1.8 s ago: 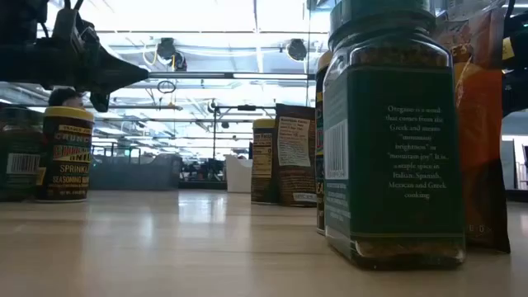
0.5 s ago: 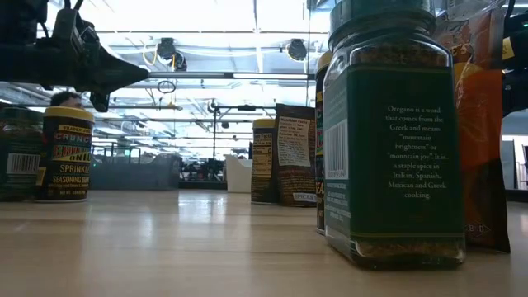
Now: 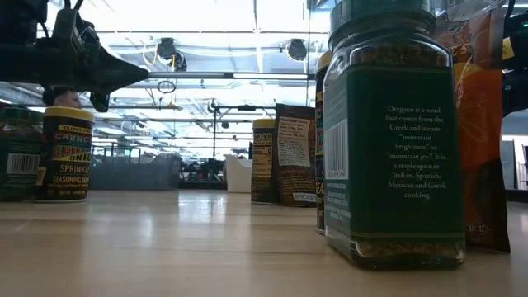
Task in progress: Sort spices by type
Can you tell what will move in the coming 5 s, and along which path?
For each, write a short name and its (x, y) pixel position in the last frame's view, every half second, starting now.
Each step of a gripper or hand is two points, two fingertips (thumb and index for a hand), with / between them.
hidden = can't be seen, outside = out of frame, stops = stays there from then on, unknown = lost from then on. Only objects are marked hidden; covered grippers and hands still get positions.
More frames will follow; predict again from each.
person's hand: outside outside outside (120, 103)/(120, 97) (113, 106)/(113, 102) (108, 106)/(108, 102) (105, 104)/(104, 100) (113, 103)/(112, 99) (124, 102)/(123, 98) (136, 102)/(135, 97) (137, 102)/(137, 97)
robot's left gripper: (149, 78)/(149, 77) (149, 77)/(149, 76) (149, 78)/(149, 77) (149, 66)/(149, 64) (145, 35)/(144, 33) (153, 16)/(153, 14) (156, 3)/(155, 2) (157, 27)/(155, 25) (166, 56)/(160, 45) (172, 71)/(165, 61) (172, 74)/(166, 64)
robot's right gripper: (401, 124)/(401, 124) (400, 124)/(400, 124) (397, 113)/(397, 113) (394, 64)/(394, 64) (392, 9)/(392, 9) outside outside (271, 25)/(268, 37) (285, 80)/(280, 92) (293, 105)/(289, 113) (288, 119)/(284, 125)

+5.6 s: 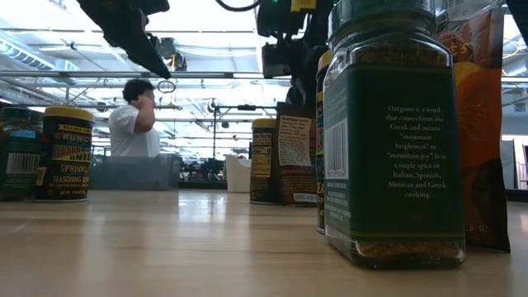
person's hand: (137, 102)/(137, 98) (168, 110)/(176, 106) outside outside outside outside outside outside outside outside outside
robot's right gripper: (303, 141)/(298, 145) (301, 142)/(298, 144) (302, 131)/(301, 135) (344, 95)/(345, 98) (368, 103)/(371, 104) (387, 131)/(397, 131) (391, 149)/(405, 149) (394, 149)/(408, 149) (392, 153)/(409, 152) (383, 145)/(403, 146) (337, 100)/(353, 107)

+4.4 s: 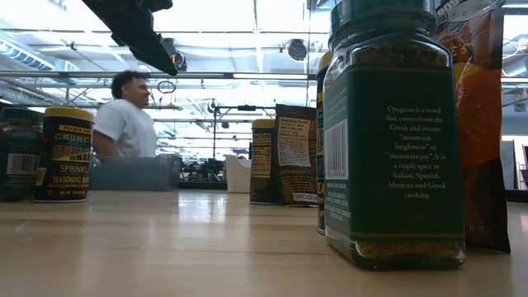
robot's left gripper: (177, 76)/(173, 68) (177, 76)/(173, 68) (177, 75)/(172, 67) (174, 73)/(166, 61) (158, 73)/(147, 56) (106, 14)/outside (88, 23)/outside (91, 40)/(75, 19) (93, 40)/(79, 20) (99, 40)/(87, 22) (104, 38)/(93, 19)
robot's right gripper: (387, 150)/(408, 150) (346, 108)/(363, 114) (310, 70)/(319, 85) outside outside outside outside outside outside outside outside

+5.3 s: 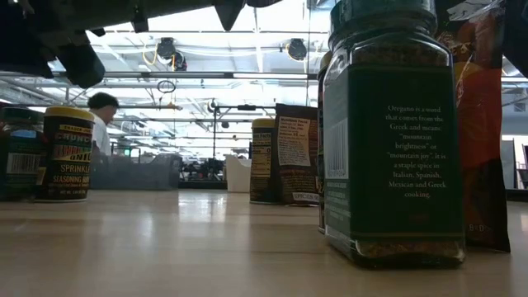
green-labelled spice jar: hidden hidden hidden hidden hidden (74, 54) (158, 35) hidden hidden hidden hidden
robot's left gripper: (105, 38)/(94, 19) (106, 38)/(95, 20) (106, 38)/(96, 20) (106, 38)/(96, 20) (105, 38)/(95, 20) (106, 38)/(95, 20) (113, 33)/(105, 12) (133, 23)/(135, 2) (175, 25)/(174, 16) (202, 61)/(202, 52) (208, 57)/(214, 48)
robot's right gripper: outside outside outside outside outside outside/(71, 3) outside/(185, 8) outside (346, 27)/(351, 36) (364, 74)/(375, 77) (371, 104)/(384, 105)

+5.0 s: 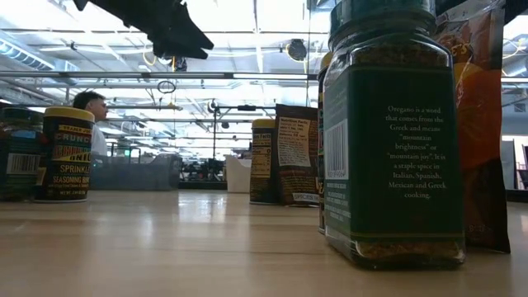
robot's right gripper: (371, 104)/(384, 105) (364, 131)/(377, 131) (368, 143)/(382, 142) (375, 142)/(389, 141) (373, 150)/(387, 149) (370, 152)/(384, 151) (370, 149)/(384, 149) (372, 153)/(389, 152) (368, 155)/(389, 153) (367, 124)/(386, 124) (337, 81)/(350, 88)

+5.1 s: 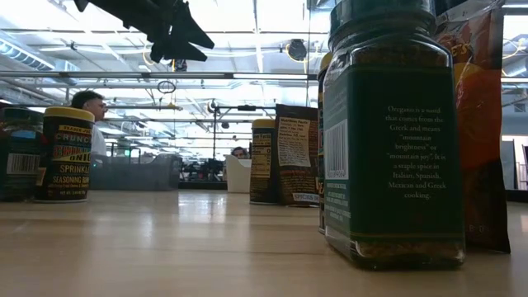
green-labelled spice jar: (18, 154) (18, 154) (18, 154) (18, 154) (18, 154) (18, 154) (20, 155) (31, 150) (77, 124) (122, 98) (158, 78)
robot's left gripper: (208, 59)/(215, 46) (210, 55)/(215, 40) (193, 44)/(189, 25) (107, 45)/(86, 26) (59, 87)/(22, 69) (51, 118)/(10, 104) (53, 124)/(13, 112) (49, 138)/(8, 128) (46, 138)/(10, 130) (77, 110)/(47, 103) (187, 65)/(174, 60)
robot's right gripper: (326, 65)/(336, 74) outside outside outside outside outside outside outside outside outside outside

